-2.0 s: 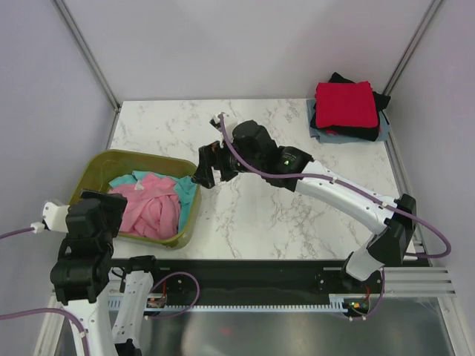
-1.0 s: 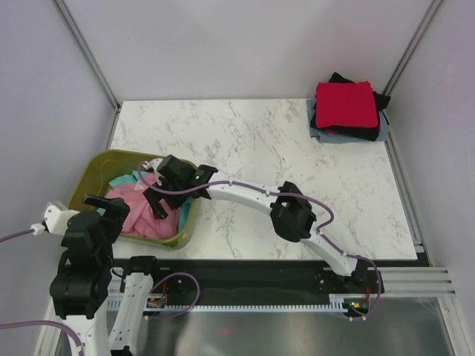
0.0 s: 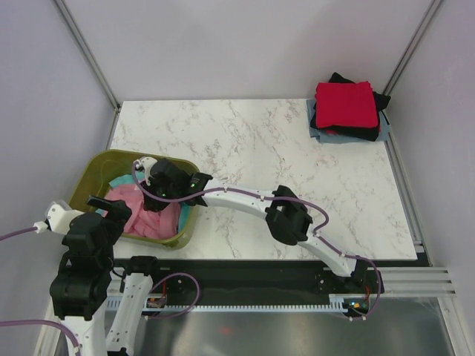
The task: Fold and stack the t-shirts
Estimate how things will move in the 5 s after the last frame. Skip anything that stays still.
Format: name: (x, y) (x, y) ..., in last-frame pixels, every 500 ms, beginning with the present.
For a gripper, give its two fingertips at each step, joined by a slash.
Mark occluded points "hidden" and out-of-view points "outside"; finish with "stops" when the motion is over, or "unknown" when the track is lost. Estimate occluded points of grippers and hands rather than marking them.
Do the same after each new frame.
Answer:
pink t-shirt: (145, 208) (179, 136) (356, 131) (258, 196) (305, 216) (280, 199) (287, 197) (289, 204) (297, 211) (298, 215) (295, 223)
olive green plastic bin: (136, 198) (136, 198) (136, 198) (137, 195) (146, 182) (163, 141) (235, 117) (266, 115) (263, 114) (268, 104) (272, 104)
teal t-shirt: (154, 202) (154, 202) (154, 202) (155, 199) (163, 181) (175, 137) (235, 118) (266, 114) (266, 114) (270, 103) (270, 102)
robot's left gripper: (106, 224)/(121, 201) (94, 220)/(113, 196) (139, 195)/(162, 182) (163, 168)/(185, 157) (168, 151)/(183, 146) (176, 106)/(194, 105) (264, 103)/(281, 114) (230, 60)/(255, 69) (241, 169)/(259, 176) (261, 134)/(280, 137) (230, 151)/(253, 156)
robot's right gripper: (145, 208)/(148, 206) (170, 128)/(170, 128) (390, 82)/(390, 82) (284, 160)/(284, 160) (292, 165)/(292, 165) (306, 165)/(306, 165) (302, 162)/(302, 162) (306, 167)/(306, 167) (314, 173)/(314, 173) (320, 180)/(320, 180) (296, 186)/(324, 183)

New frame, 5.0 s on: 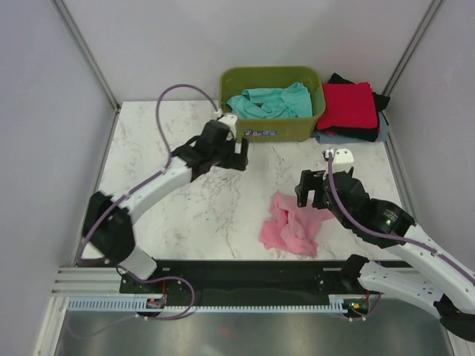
pink t-shirt: (295, 223) (290, 242) (290, 240) (194, 114) (200, 185) (209, 214) stops
robot's left gripper: (224, 155)/(247, 160) (176, 188)/(201, 191) (174, 193)/(199, 197) (152, 192)/(178, 191) (138, 196)/(162, 192) (160, 201)/(184, 197) (173, 181)/(199, 178) (176, 177)/(201, 173) (191, 163)/(213, 160) (189, 163)/(212, 162) (186, 166)/(209, 165)
robot's right gripper: (295, 188)/(322, 185) (253, 220)/(277, 209) (271, 217)/(271, 217) (218, 105)/(218, 105) (278, 208)/(303, 204) (271, 210)/(294, 207) (237, 246)/(254, 238) (247, 249)/(247, 249) (264, 230)/(287, 226) (258, 240)/(276, 235) (263, 249)/(272, 247)

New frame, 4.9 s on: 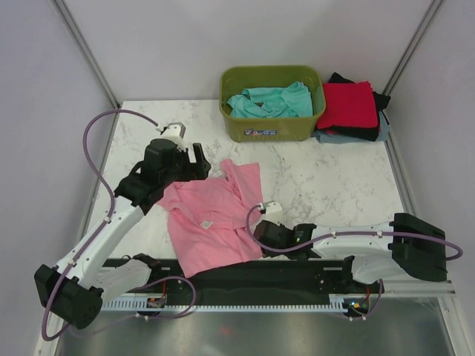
pink t-shirt: (209, 214) (211, 215) (214, 216) (214, 216) (214, 213) (213, 199) (220, 181) (200, 195) (223, 197) stops
robot's left gripper: (185, 165)/(209, 165) (193, 164)/(215, 164) (247, 156)/(268, 162) (250, 166)/(268, 172) (261, 166)/(264, 167) (242, 154)/(242, 154) (131, 112)/(131, 112) (35, 152)/(35, 152) (116, 68)/(116, 68) (151, 89)/(151, 89) (159, 115)/(174, 114)
robot's right gripper: (261, 248)/(271, 245) (267, 250)/(267, 250) (279, 246)/(279, 246) (279, 247)/(279, 247) (278, 247)/(278, 247) (275, 231)/(275, 231) (297, 154)/(297, 154) (382, 143)/(382, 143) (310, 97)/(310, 97) (302, 153)/(302, 153) (298, 153)/(318, 154)

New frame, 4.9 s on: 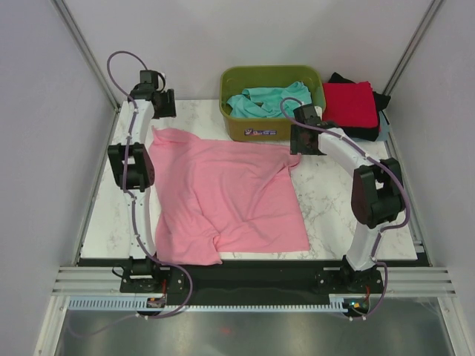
pink t-shirt: (225, 197) (225, 197) (225, 197) (225, 197) (225, 197) (225, 199) (225, 200) (228, 201) (238, 204) (253, 208) (273, 213)
olive green plastic bin: (272, 104) (272, 104) (264, 104) (244, 104) (224, 104) (167, 110) (137, 114) stops
teal t-shirt: (270, 102) (270, 102) (263, 102) (245, 102) (226, 103) (174, 109) (147, 112) stops
robot's left gripper: (159, 117)/(174, 116) (151, 123)/(166, 119) (175, 172)/(190, 172) (164, 191)/(178, 192) (163, 191)/(176, 192) (163, 191)/(175, 192) (163, 192)/(175, 192) (177, 192)/(188, 192) (207, 179)/(217, 179) (251, 203)/(261, 204) (299, 202)/(311, 205)
robot's right gripper: (298, 153)/(319, 153) (268, 168)/(287, 166) (268, 119)/(291, 120) (312, 93)/(333, 98) (270, 104)/(291, 104) (182, 113)/(198, 115) (193, 101)/(210, 99) (241, 149)/(263, 148) (254, 180)/(273, 184) (300, 189)/(319, 201) (334, 182)/(353, 198)

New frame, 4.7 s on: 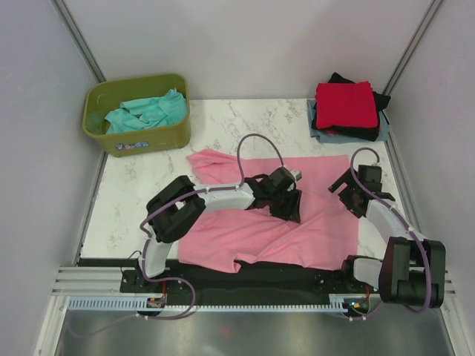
pink t-shirt: (272, 213) (274, 214) (276, 215) (276, 215) (276, 215) (276, 215) (276, 213) (268, 202) (259, 187) stops
robot's left gripper: (289, 218)/(299, 220) (260, 154)/(272, 155) (218, 157)/(229, 158) (220, 149)/(231, 149) (210, 143)/(224, 144) (208, 158)/(221, 160) (218, 152)/(218, 152) (217, 118)/(217, 118) (212, 103)/(230, 105) (204, 102)/(229, 103) (183, 209)/(205, 205)
robot's right gripper: (330, 190)/(347, 207) (327, 172)/(347, 185) (301, 173)/(323, 180) (305, 177)/(328, 185) (307, 172)/(328, 181) (307, 173)/(328, 182) (307, 175)/(328, 183) (303, 161)/(325, 169) (300, 150)/(321, 157) (293, 153)/(315, 158) (299, 195)/(323, 202)

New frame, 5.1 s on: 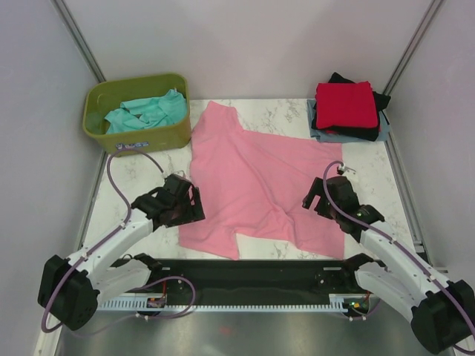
pink t-shirt: (258, 186) (258, 186) (258, 186) (260, 185) (263, 181) (266, 178) (266, 178) (261, 171) (258, 166) stops
robot's left gripper: (182, 221)/(203, 216) (191, 248)/(211, 242) (187, 256)/(206, 249) (188, 241)/(207, 232) (203, 217)/(204, 217) (201, 188)/(202, 188) (196, 194)/(197, 194) (194, 194)/(195, 193) (198, 200)/(198, 199) stops
robot's right gripper: (304, 201)/(327, 209) (302, 203)/(325, 212) (302, 203)/(326, 211) (304, 208)/(327, 217) (307, 215)/(330, 226) (313, 223)/(336, 236) (302, 227)/(325, 239) (303, 204)/(326, 214) (315, 185)/(339, 197) (328, 212)/(346, 225) (331, 207)/(341, 215)

